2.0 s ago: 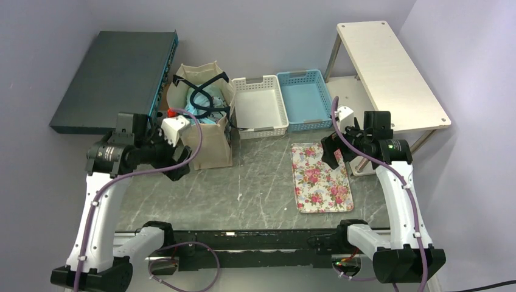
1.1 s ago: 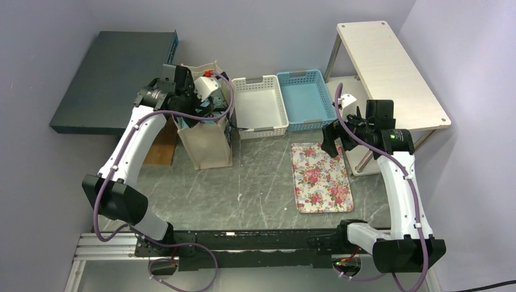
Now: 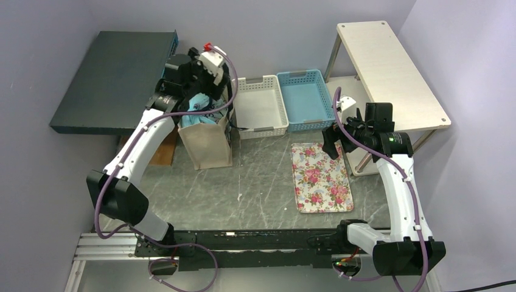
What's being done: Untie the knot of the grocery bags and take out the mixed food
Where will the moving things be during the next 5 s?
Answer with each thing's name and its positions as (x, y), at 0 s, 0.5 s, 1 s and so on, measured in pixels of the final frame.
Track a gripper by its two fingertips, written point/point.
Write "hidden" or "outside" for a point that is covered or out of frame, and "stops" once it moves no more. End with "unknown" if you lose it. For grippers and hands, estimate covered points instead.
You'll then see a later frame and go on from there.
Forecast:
beige canvas tote bag: (203, 118) (203, 118) (204, 120) (205, 123) (208, 145) stops
light blue plastic grocery bag: (206, 111) (206, 111) (206, 112) (207, 115) (209, 139) (210, 145) stops
robot's left gripper: (205, 67)/(226, 83) (228, 92)/(241, 112) (203, 129)/(209, 146) (210, 162)/(210, 162) (215, 190)/(209, 210) (196, 138)/(206, 156) (211, 144)/(215, 153) (213, 147)/(214, 150) (189, 132)/(189, 132) (171, 141)/(171, 141) (175, 140)/(175, 140)
robot's right gripper: (323, 149)/(344, 135) (322, 145)/(341, 132) (314, 138)/(332, 125) (310, 136)/(329, 125) (297, 137)/(314, 124) (261, 127)/(278, 115) (242, 126)/(259, 120) (247, 124)/(248, 124) (254, 129)/(254, 129) (271, 137)/(283, 132) (235, 127)/(252, 120)

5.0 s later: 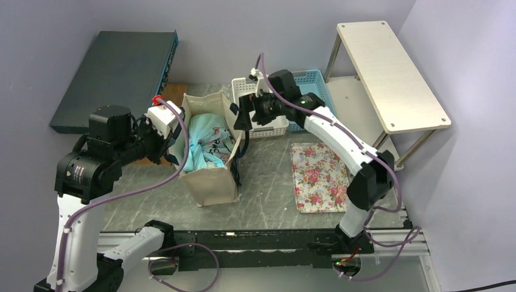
beige canvas tote bag: (209, 148) (215, 154) (224, 168) (223, 168) (223, 168) (223, 168) (223, 168) (223, 168) (222, 167) (220, 167) (214, 168)
light blue plastic grocery bag: (210, 146) (214, 152) (223, 165) (223, 166) (223, 166) (222, 167) (221, 168) (219, 160) (233, 126) (257, 83) (270, 89)
green napa cabbage: hidden hidden hidden hidden hidden hidden (218, 179) (217, 169) (229, 135) (251, 94) (263, 100)
robot's left gripper: (175, 140)/(175, 140) (168, 151)/(168, 151) (148, 180)/(161, 192) (148, 162)/(171, 179) (152, 148)/(178, 158) (150, 153)/(175, 154) (153, 155)/(177, 156) (156, 148)/(179, 150) (156, 131)/(178, 133) (172, 155)/(191, 160) (176, 167)/(176, 167)
robot's right gripper: (235, 127)/(252, 120) (251, 137)/(251, 137) (264, 151)/(265, 151) (257, 144)/(267, 132) (217, 169)/(225, 145) (202, 178)/(213, 155) (211, 164)/(211, 163) (210, 144)/(211, 143) (217, 100)/(217, 99) (266, 60)/(267, 59) (276, 66)/(277, 65)

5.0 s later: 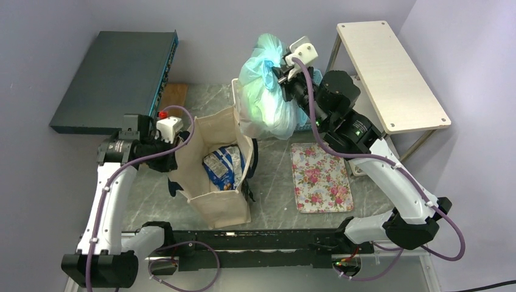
beige canvas tote bag: (215, 168) (179, 173) (152, 171) (102, 181) (85, 188) (82, 190) stops
light blue plastic grocery bag: (269, 89) (274, 92) (272, 95) (270, 103) (269, 136) (269, 158) (268, 170) (268, 182) (267, 187) (261, 185) (251, 180)
blue and white snack packet: (224, 169) (186, 175) (162, 167) (121, 172) (111, 173) stops
green napa cabbage: (263, 100) (268, 104) (266, 107) (265, 116) (267, 147) (268, 168) (269, 180) (270, 193) (269, 196) (265, 192) (255, 187)
robot's left gripper: (177, 167)/(177, 167) (138, 175)/(138, 175) (91, 173)/(91, 173) (41, 166)/(41, 166) (22, 153)/(62, 157) (123, 127)/(148, 148) (189, 153)/(199, 175) (210, 161)/(214, 185) (252, 156)/(246, 176) (248, 164)/(248, 164) (214, 163)/(214, 163)
robot's right gripper: (276, 66)/(277, 65) (276, 69)/(277, 68) (275, 71)/(276, 70) (272, 78)/(273, 77) (268, 110)/(268, 109) (254, 148)/(254, 148) (250, 177)/(255, 160) (272, 176)/(280, 155) (275, 191)/(281, 177) (282, 181)/(283, 181) (293, 159)/(294, 158)

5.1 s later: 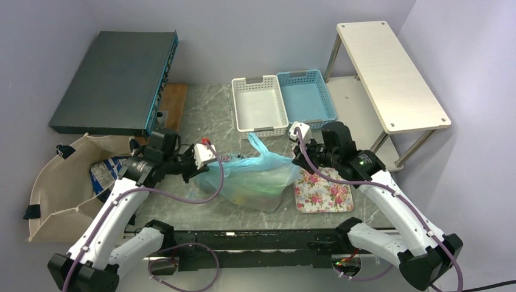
light blue plastic grocery bag: (248, 179) (248, 181) (240, 173) (234, 172) (234, 177) (234, 170) (233, 164) (231, 158) (231, 157) (232, 156) (234, 152)
green napa cabbage: (252, 186) (252, 187) (243, 181) (239, 177) (241, 178) (236, 177) (236, 169) (236, 162) (236, 161) (236, 161) (237, 157)
yellow-orange fruit: (239, 198) (239, 198) (231, 196) (229, 197) (232, 200) (233, 195) (236, 185) (238, 176) stops
robot's left gripper: (210, 169)/(210, 169) (216, 170)/(216, 170) (207, 152)/(207, 152) (196, 172)/(201, 189) (224, 146)/(229, 173) (197, 121)/(197, 121) (187, 130)/(190, 132) (194, 125)/(205, 142) (196, 106)/(210, 123) (198, 94)/(214, 109) (206, 80)/(223, 95)
robot's right gripper: (293, 161)/(294, 161) (257, 167)/(263, 144) (259, 144)/(259, 143) (267, 156)/(267, 155) (267, 160)/(267, 160) (273, 132)/(274, 132) (285, 127)/(285, 126) (270, 139)/(285, 121) (268, 128)/(284, 114) (272, 120)/(281, 113) (277, 115)/(277, 114)

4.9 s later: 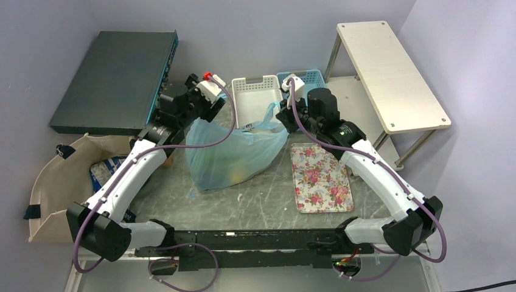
light blue plastic grocery bag: (232, 154) (241, 146) (243, 150) (242, 154) (240, 153) (235, 154) (236, 172) (235, 168) (233, 164) stops
green napa cabbage: (236, 159) (240, 151) (241, 155) (241, 159) (240, 159) (236, 161) (237, 174) (237, 172) (238, 170) (238, 167) (239, 162)
robot's left gripper: (202, 87)/(218, 102) (191, 67)/(205, 81) (193, 110)/(204, 124) (212, 106)/(229, 119) (188, 103)/(189, 103) (193, 109)/(193, 109) (197, 184)/(197, 184) (192, 116)/(192, 116) (190, 192)/(190, 192) (185, 147)/(193, 171) (227, 158)/(227, 164)
robot's right gripper: (277, 115)/(277, 115) (279, 105)/(279, 104) (281, 124)/(282, 123) (277, 133)/(277, 133) (285, 133)/(286, 133) (279, 102)/(279, 102) (284, 156)/(284, 156) (279, 115)/(279, 115) (279, 171)/(280, 171) (278, 159)/(279, 158) (282, 152)/(282, 152)

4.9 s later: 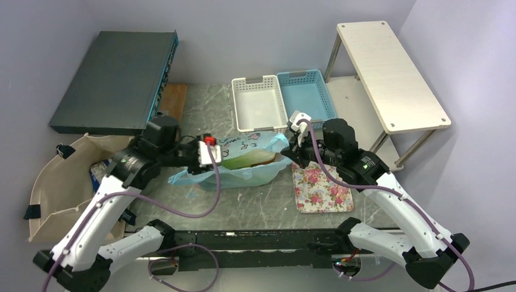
green napa cabbage: (239, 162) (239, 162) (236, 162) (233, 161) (233, 160) (234, 159) (235, 159) (232, 173) (231, 178) stops
robot's left gripper: (220, 150)/(221, 165) (219, 172)/(219, 172) (200, 138)/(207, 162) (207, 146)/(211, 166) (204, 150)/(207, 163) (195, 148)/(202, 171) (200, 151)/(204, 172) (199, 171)/(198, 193) (199, 160)/(202, 183) (201, 162)/(204, 186) (191, 164)/(200, 187)
robot's right gripper: (281, 152)/(281, 151) (286, 153)/(286, 153) (279, 155)/(292, 138) (244, 153)/(244, 148) (249, 160)/(249, 160) (273, 161)/(270, 137) (273, 168)/(270, 146) (267, 193)/(264, 171) (255, 176)/(255, 155) (240, 185)/(240, 171) (238, 188)/(239, 174)

